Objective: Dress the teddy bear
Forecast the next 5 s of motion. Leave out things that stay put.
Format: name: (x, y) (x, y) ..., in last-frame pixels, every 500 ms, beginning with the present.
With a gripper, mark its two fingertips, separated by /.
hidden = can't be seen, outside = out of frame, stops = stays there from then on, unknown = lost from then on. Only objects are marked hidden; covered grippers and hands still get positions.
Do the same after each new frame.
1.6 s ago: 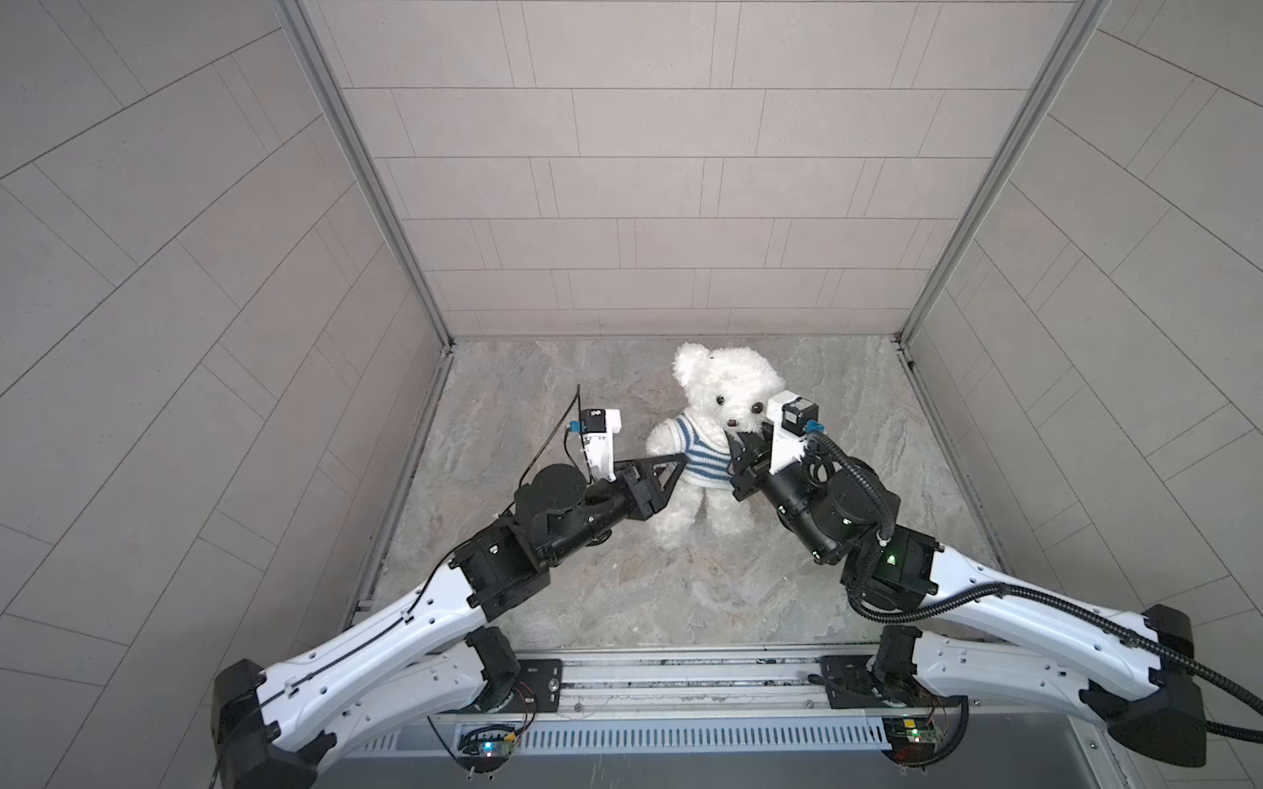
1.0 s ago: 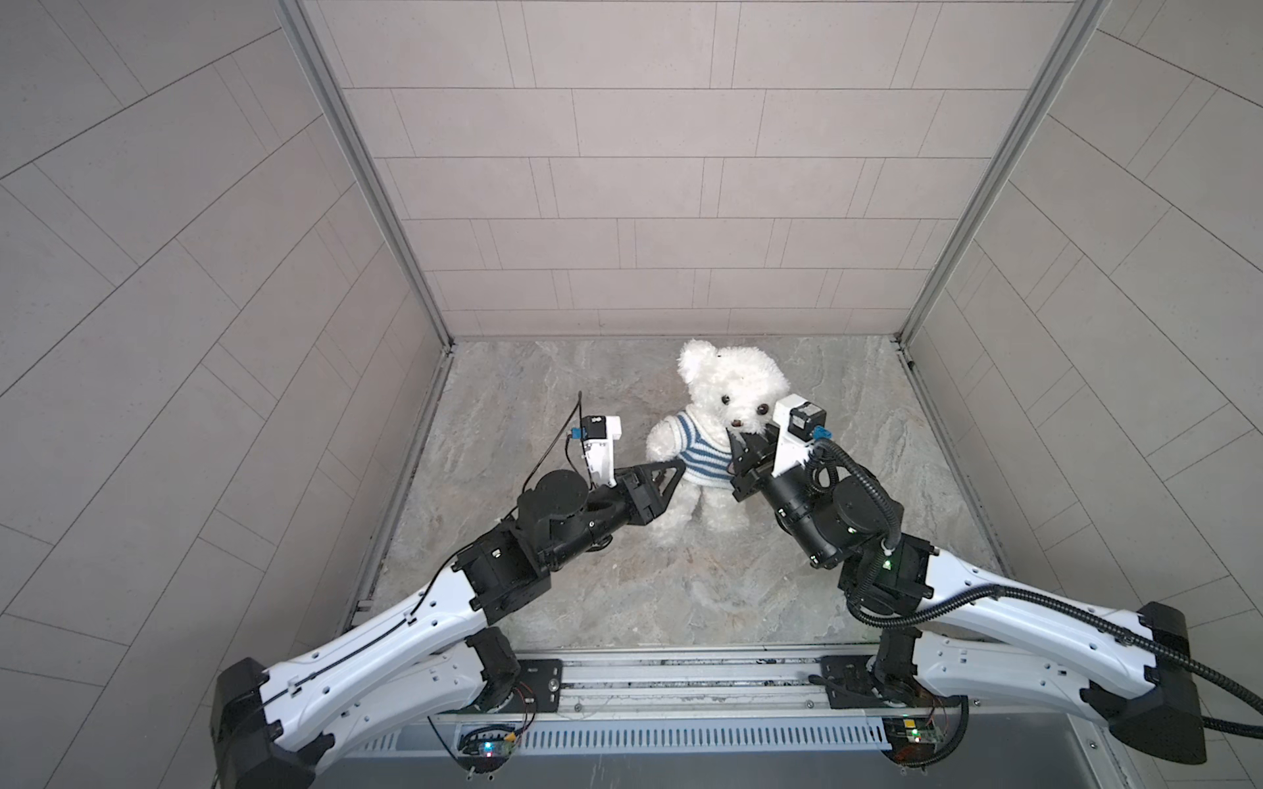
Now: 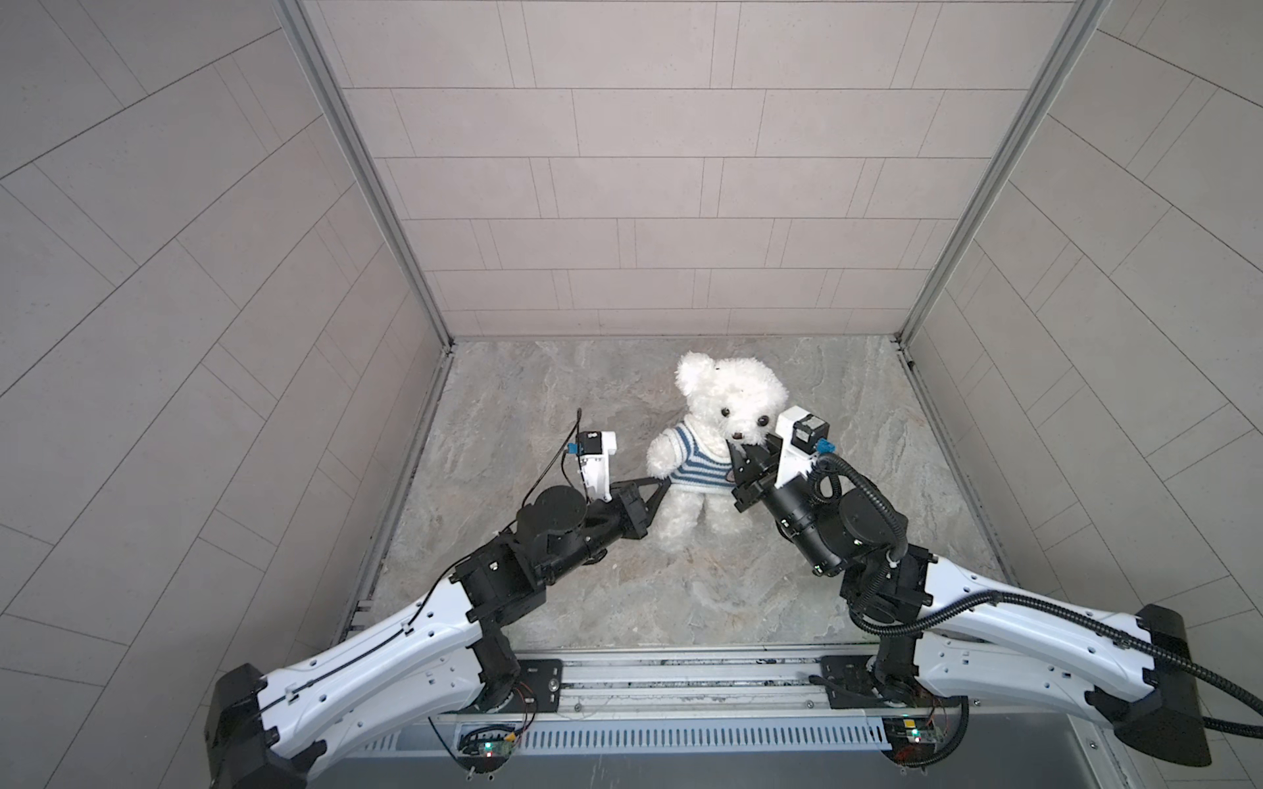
white teddy bear: (720, 438) (723, 432) (726, 425) (728, 420) (728, 420) (727, 420) (721, 417) (716, 411) (712, 402) stops
blue and white striped sweater: (707, 462) (707, 455) (707, 448) (706, 440) (705, 442) (703, 444) (697, 445) (691, 438) (686, 429) stops
left gripper: (671, 477)/(673, 481) (687, 486)/(689, 491) (702, 483)/(704, 489) (710, 468)/(712, 473) (697, 469)/(699, 473) (685, 471)/(687, 475) (679, 479)/(681, 484) (669, 478)/(677, 485) (667, 469)/(682, 476) (693, 458)/(701, 464) (693, 457)/(698, 462)
right gripper: (728, 442)/(736, 450) (729, 434)/(737, 442) (730, 427)/(738, 435) (730, 422)/(738, 430) (731, 422)/(739, 430) (731, 422)/(739, 430) (725, 419)/(733, 427) (719, 412)/(728, 420) (714, 403)/(724, 411) (712, 404)/(722, 412) (724, 404)/(733, 413)

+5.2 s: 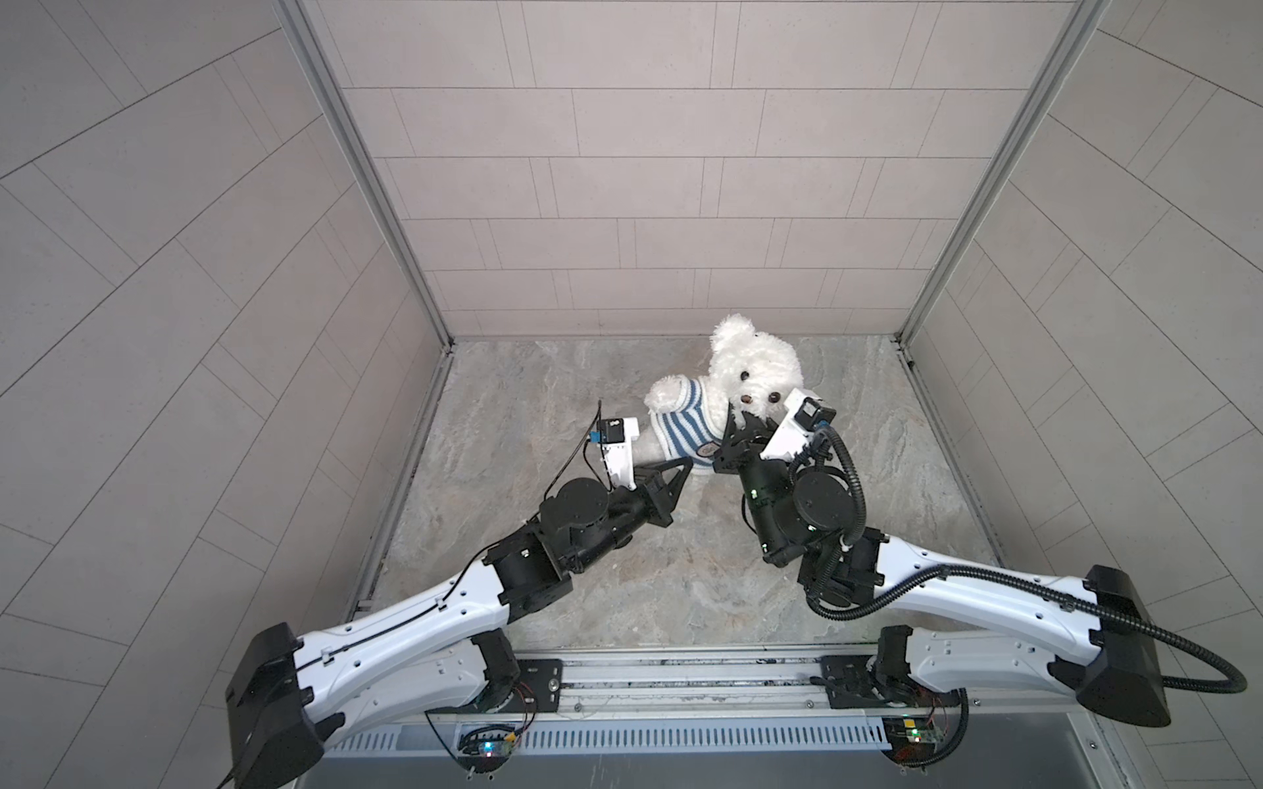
white teddy bear: (724, 400) (712, 400) (731, 395) (743, 394) (738, 422) (743, 433) (741, 434) (740, 434) (741, 434) (746, 441) (740, 419)
blue and white striped sweater: (693, 426) (685, 432) (713, 427) (734, 423) (729, 454) (725, 466) (721, 466) (721, 466) (722, 467) (727, 478) (718, 454)
left gripper: (691, 458)/(695, 462) (689, 462)/(693, 466) (691, 487)/(700, 498) (694, 512)/(706, 531) (685, 523)/(689, 543) (677, 496)/(678, 510) (678, 484)/(682, 495) (681, 484)/(684, 492) (681, 487)/(683, 493) (663, 495)/(667, 509) (667, 494)/(674, 523)
right gripper: (730, 404)/(738, 414) (718, 408)/(728, 416) (739, 397)/(749, 404) (752, 386)/(763, 394) (754, 411)/(764, 415) (764, 428)/(772, 426) (766, 435)/(774, 431) (767, 437)/(775, 433) (768, 438)/(776, 434) (776, 443)/(783, 439) (763, 410)/(772, 409)

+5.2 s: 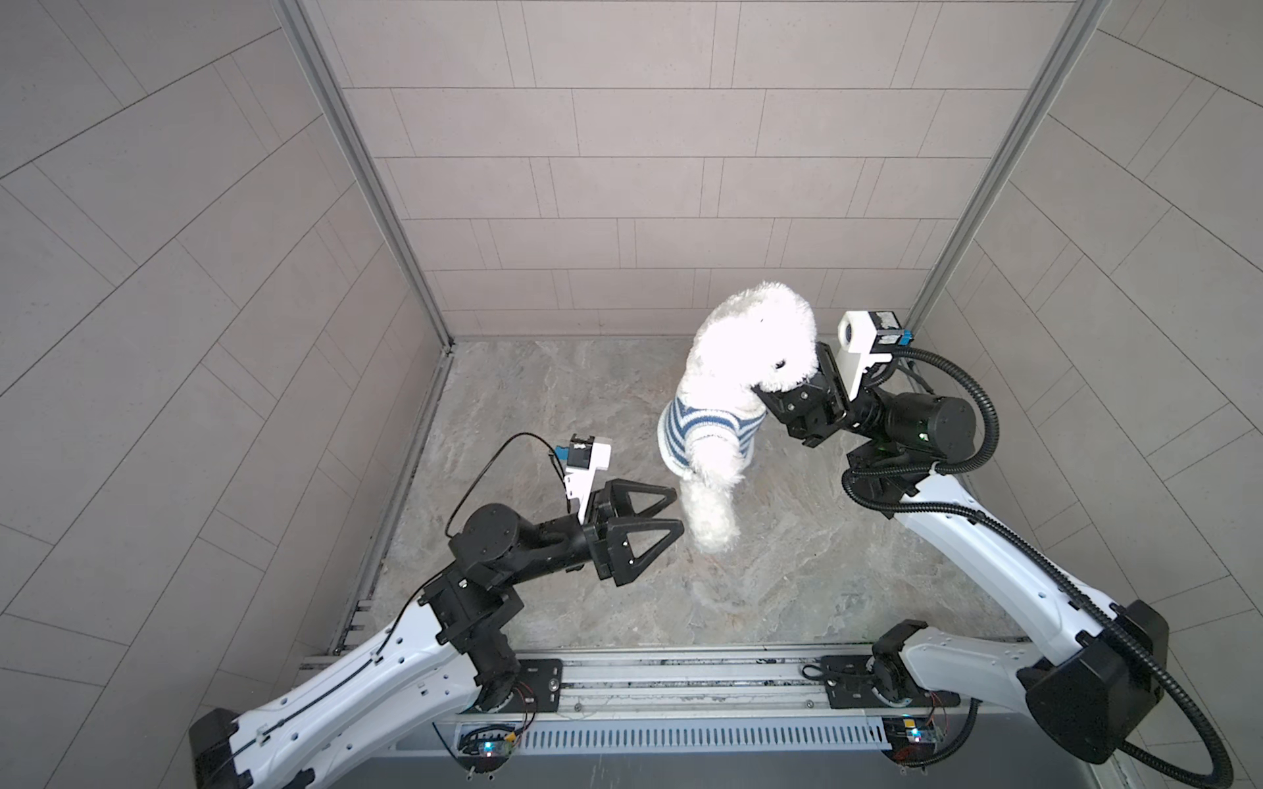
white teddy bear: (734, 400) (736, 400) (722, 405) (699, 415) (682, 445) (672, 486) (675, 505) (679, 509) (681, 509) (712, 469) (716, 432)
blue and white striped sweater: (710, 434) (708, 432) (689, 428) (665, 417) (665, 441) (665, 489) (668, 509) (674, 513) (675, 515) (705, 485) (701, 456)
left gripper: (677, 491)/(685, 527) (680, 477)/(709, 503) (665, 464)/(688, 476) (643, 447)/(649, 453) (644, 466)/(652, 473) (655, 527)/(666, 536) (661, 556)/(671, 568) (666, 562)/(676, 573) (663, 562)/(673, 572) (653, 533)/(687, 552) (661, 467)/(681, 473)
right gripper: (752, 387)/(762, 387) (751, 387)/(761, 386) (735, 406)/(744, 405) (722, 445)/(733, 439) (740, 455)/(753, 446) (749, 439)/(759, 432) (717, 445)/(725, 432) (692, 464)/(695, 447) (701, 471)/(697, 454) (736, 444)/(734, 432) (746, 426)/(754, 420)

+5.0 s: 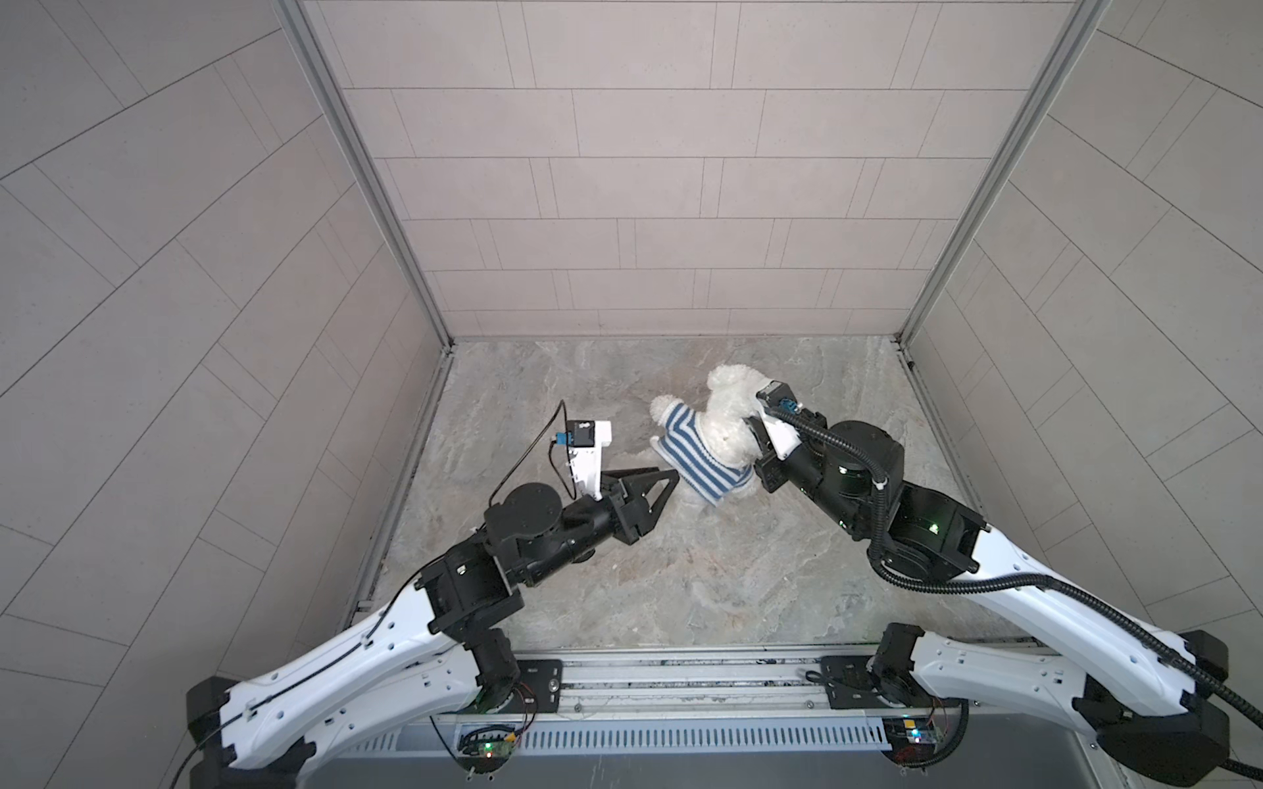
blue and white striped sweater: (701, 456) (707, 433) (702, 435) (708, 432) (711, 433) (708, 434) (699, 444) (703, 452) stops
left gripper: (661, 467)/(681, 473) (699, 461)/(703, 468) (699, 456)/(703, 462) (695, 450)/(699, 456) (688, 452)/(692, 458) (671, 454)/(675, 460) (655, 467)/(659, 471) (673, 469)/(677, 475) (667, 463)/(671, 469) (650, 461)/(654, 465) (648, 453)/(653, 459)
right gripper: (746, 426)/(754, 420) (759, 410)/(767, 409) (757, 416)/(765, 414) (763, 415)/(771, 413) (767, 417)/(775, 415) (772, 418)/(780, 416) (766, 428)/(774, 426) (762, 430)/(770, 428) stops

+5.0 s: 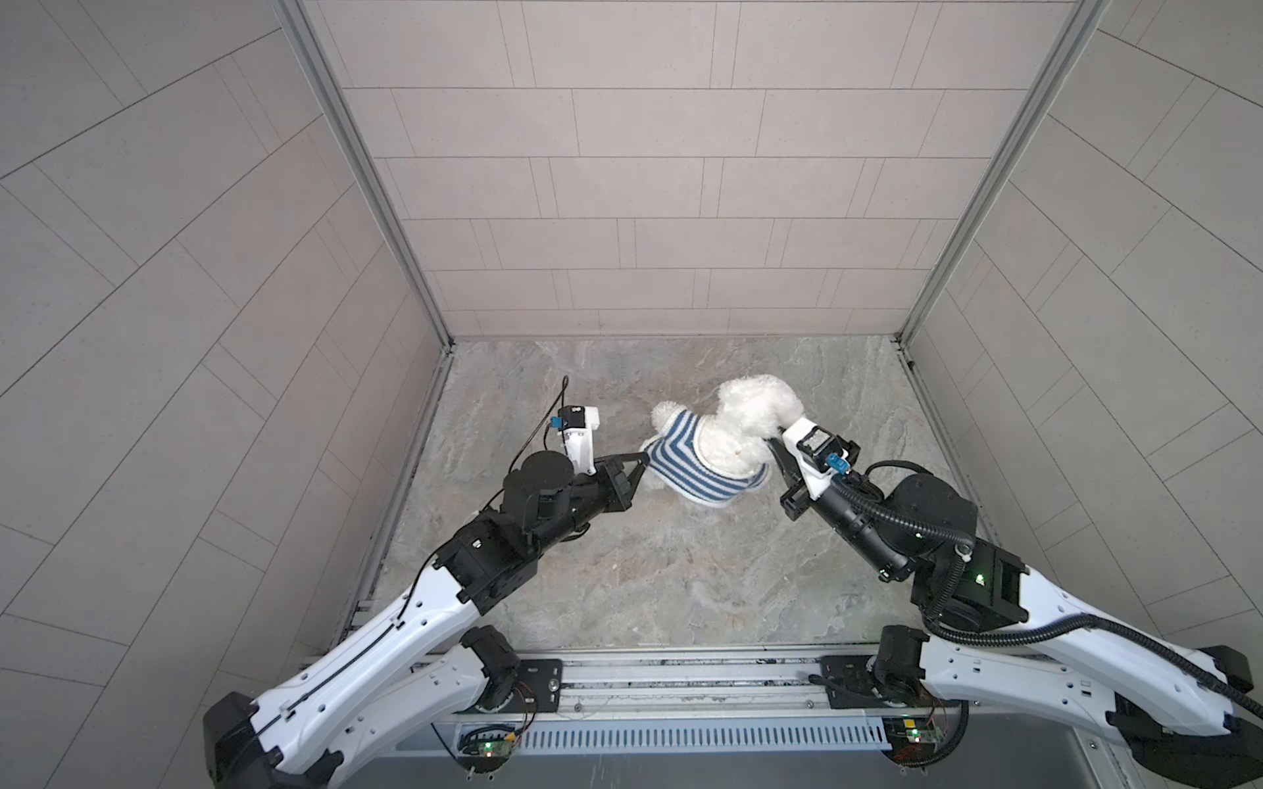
white teddy bear: (724, 436) (735, 422) (738, 412) (738, 407) (739, 409) (729, 414) stops
blue and white striped sweater: (701, 460) (718, 441) (719, 429) (720, 422) (717, 421) (709, 426) (718, 430) stops
left gripper: (647, 452)/(651, 458) (657, 469)/(673, 476) (688, 473)/(708, 480) (706, 465)/(715, 469) (703, 462)/(707, 466) (690, 463)/(694, 467) (698, 476)/(704, 482) (693, 466)/(708, 472) (709, 462)/(714, 466) (701, 465)/(705, 471) (688, 471)/(692, 477)
right gripper: (766, 440)/(774, 436) (778, 423)/(786, 420) (779, 412)/(787, 410) (775, 409)/(783, 407) (775, 411)/(783, 409) (772, 418)/(780, 416) stops

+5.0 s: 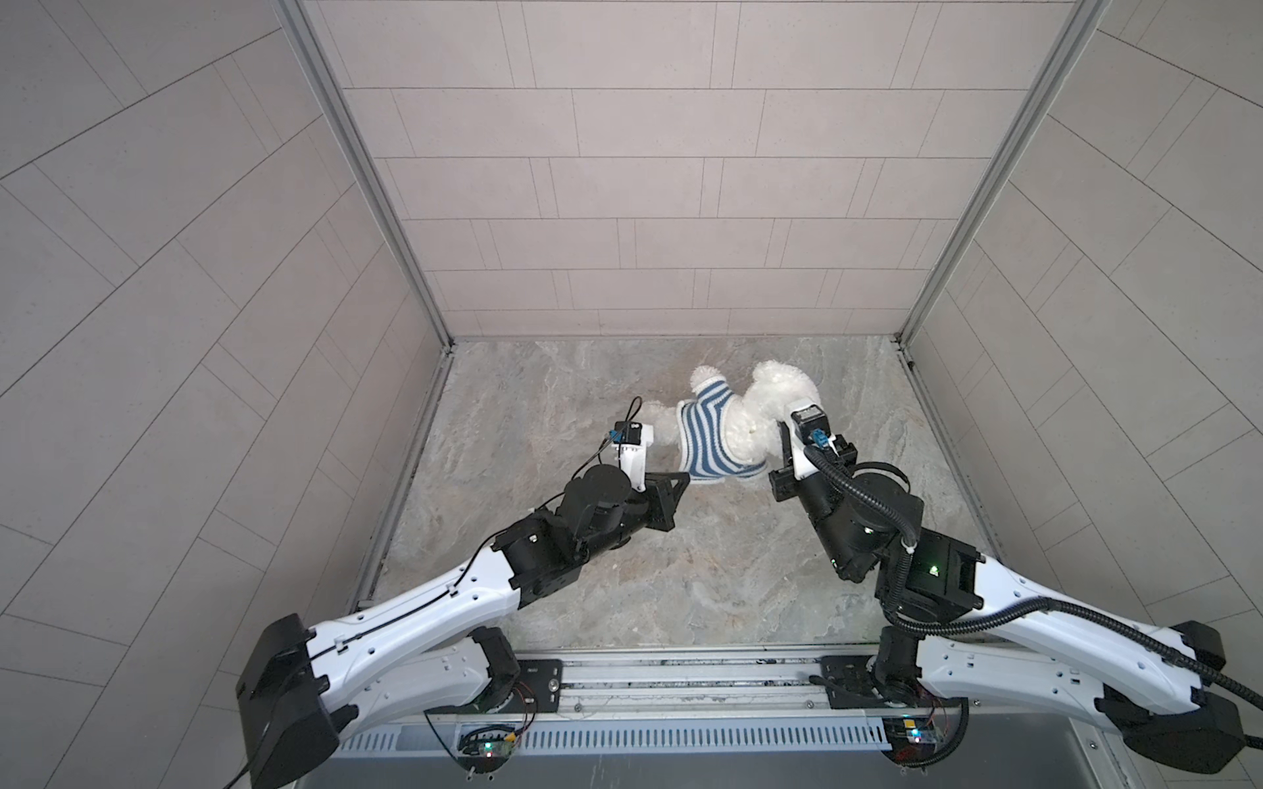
white teddy bear: (736, 420) (729, 423) (723, 425) (717, 426) (713, 428) (711, 428) (714, 425) (710, 434) (698, 450) stops
blue and white striped sweater: (718, 434) (711, 438) (705, 442) (700, 445) (695, 447) (692, 448) (696, 445) (696, 457) (681, 478) stops
left gripper: (687, 471)/(691, 477) (687, 474)/(691, 479) (667, 472)/(682, 479) (666, 461)/(675, 466) (665, 458)/(669, 463) (650, 461)/(654, 467) (648, 462)/(653, 468) (645, 460)/(651, 466) (639, 457)/(644, 464) (632, 464)/(637, 471) (629, 467)/(634, 473)
right gripper: (780, 422)/(787, 420) (770, 422)/(778, 420) (762, 422)/(770, 420) (755, 422)/(763, 420) (749, 425)/(757, 422) (746, 429)/(754, 425) (750, 425)/(758, 422) (747, 431)/(755, 428) (733, 448)/(741, 442) stops

